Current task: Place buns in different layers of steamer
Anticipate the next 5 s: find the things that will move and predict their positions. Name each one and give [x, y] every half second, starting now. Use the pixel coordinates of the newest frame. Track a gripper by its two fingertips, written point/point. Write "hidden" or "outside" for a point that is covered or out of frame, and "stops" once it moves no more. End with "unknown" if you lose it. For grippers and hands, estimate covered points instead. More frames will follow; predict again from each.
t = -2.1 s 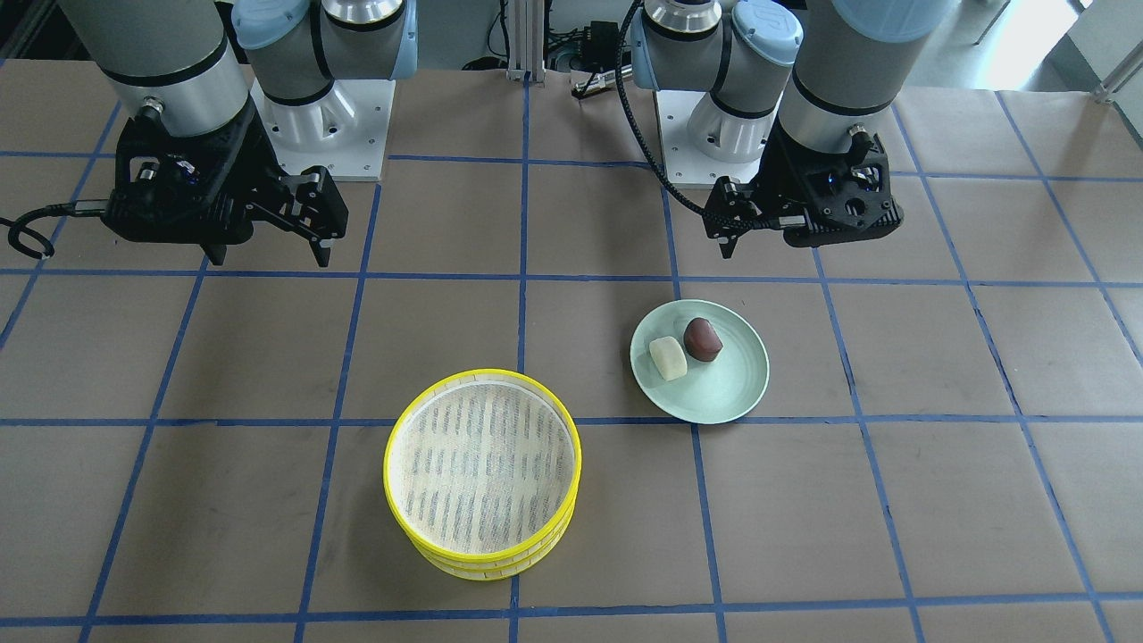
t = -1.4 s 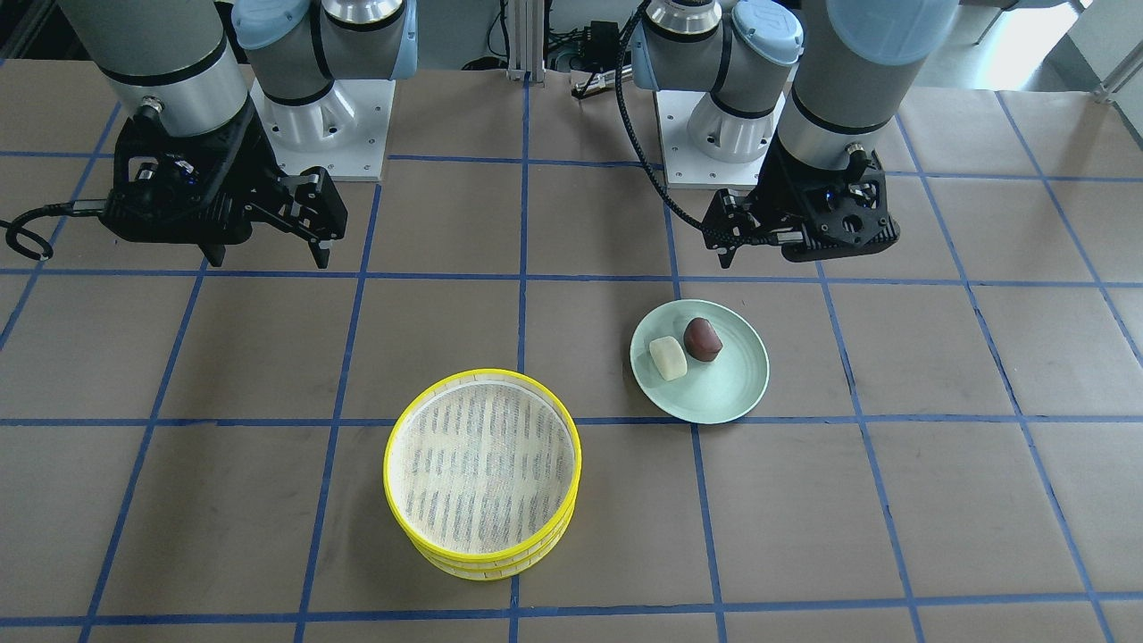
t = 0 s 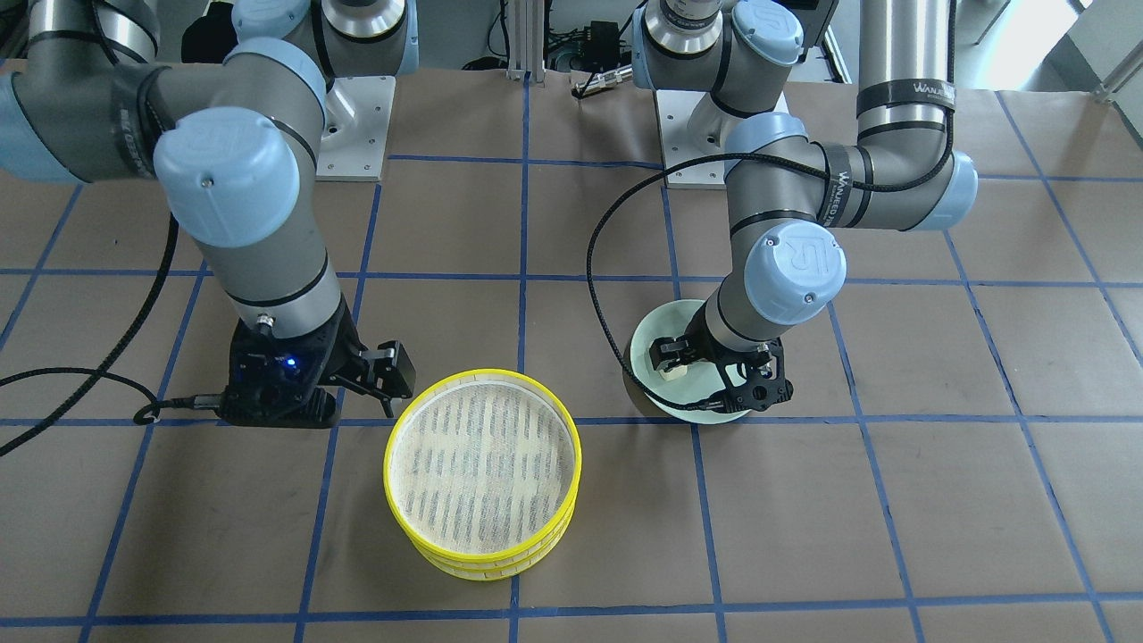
yellow-rimmed steamer layer: [482, 466] [482, 466] [482, 466] [476, 464] [464, 461] [431, 457] [359, 444] [295, 422] [269, 413] stops
white bun: [668, 357] [668, 357] [668, 357] [668, 357] [668, 357] [668, 357] [672, 362] [683, 375] [657, 399] [606, 429] [570, 454]
robot's left gripper: [715, 354]/[667, 365] [700, 360]/[657, 371] [695, 362]/[655, 373] [692, 362]/[653, 372] [691, 357]/[652, 368] [683, 357]/[656, 365] [681, 360]/[660, 366] [680, 371]/[674, 373] [698, 387]/[693, 389] [653, 423]/[648, 424] [551, 457]/[546, 457]
robot's right gripper: [387, 406]/[303, 404] [418, 461]/[342, 459] [426, 466]/[358, 464] [408, 468]/[377, 467] [390, 467]/[384, 467] [343, 458]/[336, 458] [215, 439]/[207, 439] [170, 421]/[162, 422] stops

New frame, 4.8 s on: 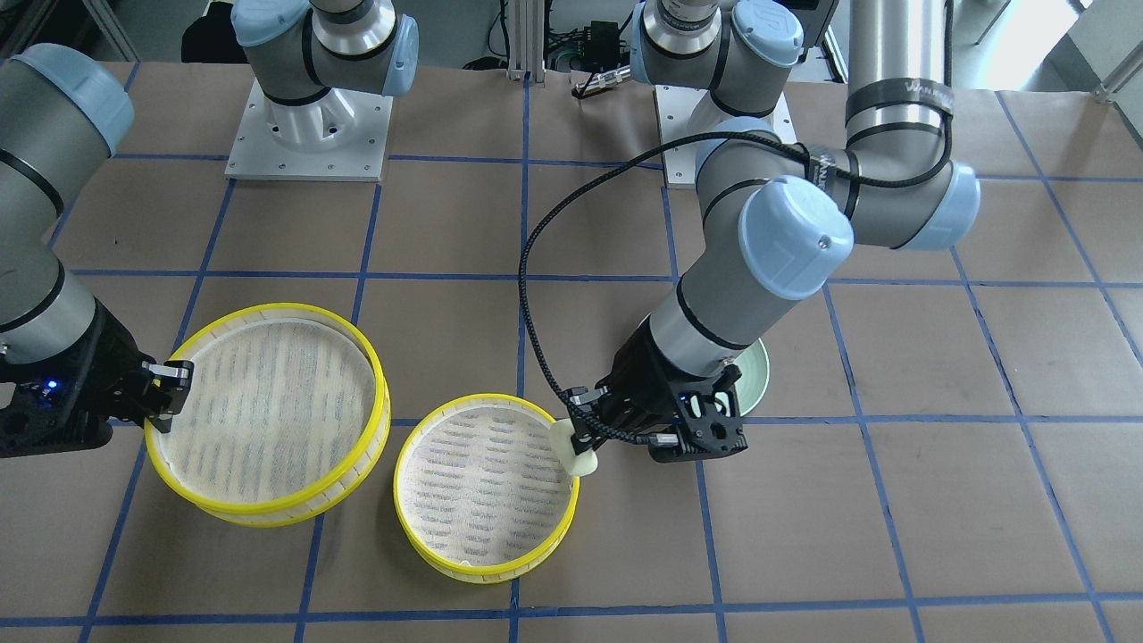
yellow-rimmed steamer layer: [268, 414] [268, 414] [268, 414] [270, 414] [280, 414] [343, 417] [404, 431] [462, 454] [487, 465] stops
white bun: [575, 448] [561, 463] [547, 479] [538, 490] [541, 493] [541, 493] hidden hidden hidden hidden hidden
robot's left gripper: [590, 445]/[585, 446] [517, 470]/[512, 470] [525, 473]/[492, 474] [541, 468]/[480, 470] [615, 440]/[545, 446] [728, 404]/[657, 417] [751, 369]/[690, 386] [740, 349]/[682, 365] [734, 347]/[678, 364] [729, 341]/[674, 358] [719, 344]/[680, 356]
robot's right gripper: [168, 423]/[160, 423] [169, 423]/[161, 424] [169, 422]/[161, 423] [169, 422]/[161, 423] [177, 418]/[168, 419] [243, 413]/[236, 413] [330, 425]/[322, 424] [380, 446]/[373, 445] [398, 450]/[391, 449] [401, 456]/[394, 455] [397, 459]/[390, 458]

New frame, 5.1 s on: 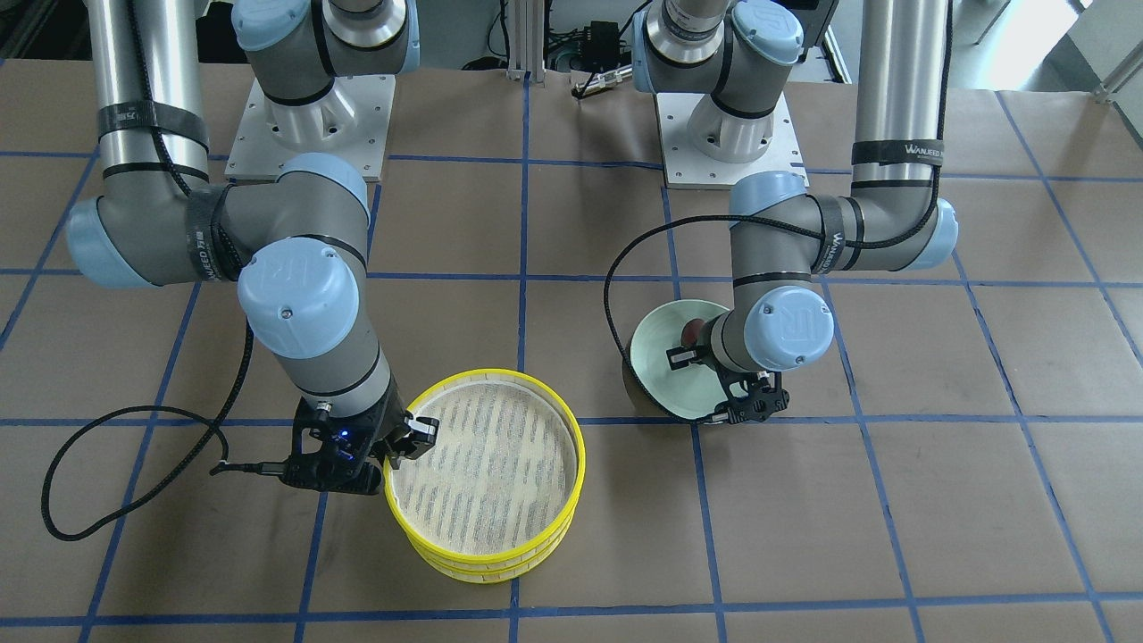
brown bun: [700, 338] [715, 361] [730, 384] [724, 407] [665, 433] [596, 440] [526, 443] [492, 470] [482, 508] [464, 512] [447, 516]
robot's left gripper: [714, 346]/[684, 355] [721, 364]/[710, 368] [736, 391]/[729, 393] [736, 403]/[729, 405] [686, 435]/[680, 438] [614, 447]/[608, 450] [529, 451]/[524, 454] [502, 459]/[496, 462] [515, 451]/[486, 470] [550, 439]/[494, 468] [647, 397]/[578, 415]
robot's right gripper: [397, 459]/[390, 458] [396, 459]/[390, 458] [396, 459]/[389, 458] [405, 459]/[380, 457] [391, 452]/[321, 445] [309, 358]/[222, 360] [277, 305]/[186, 312] [302, 280]/[210, 285] stops

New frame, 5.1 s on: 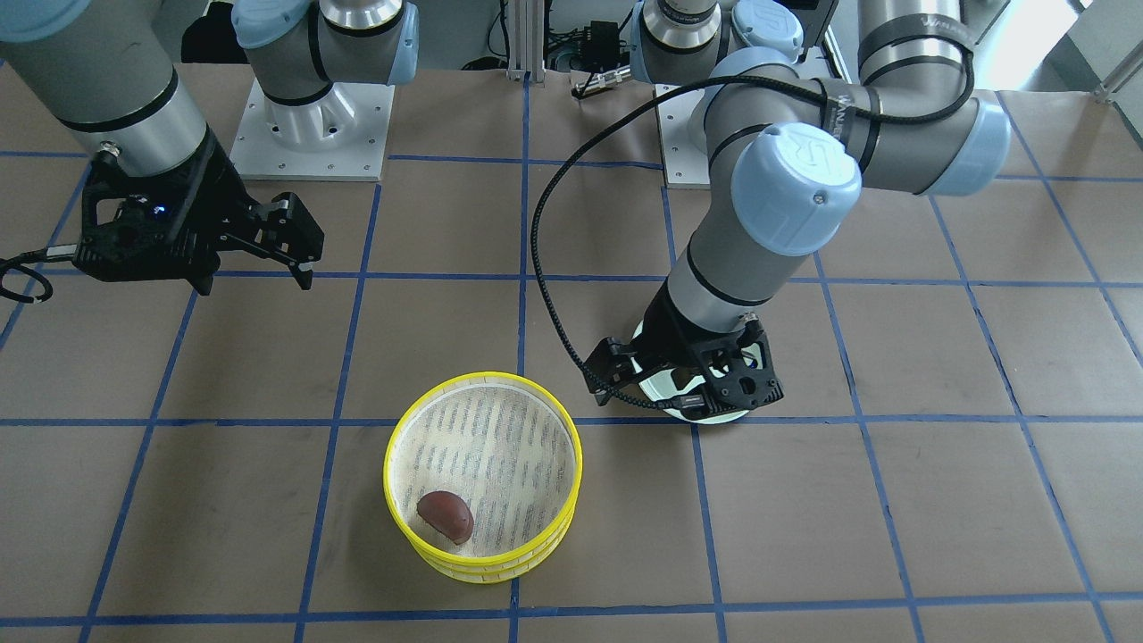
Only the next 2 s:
robot's left gripper: [659, 391]/[588, 408] [754, 326]/[678, 332] [783, 257]/[706, 264] [786, 238]/[708, 245] [789, 237]/[711, 244]
robot's right gripper: [305, 283]/[214, 288] [306, 281]/[215, 285] [321, 274]/[229, 274] stops

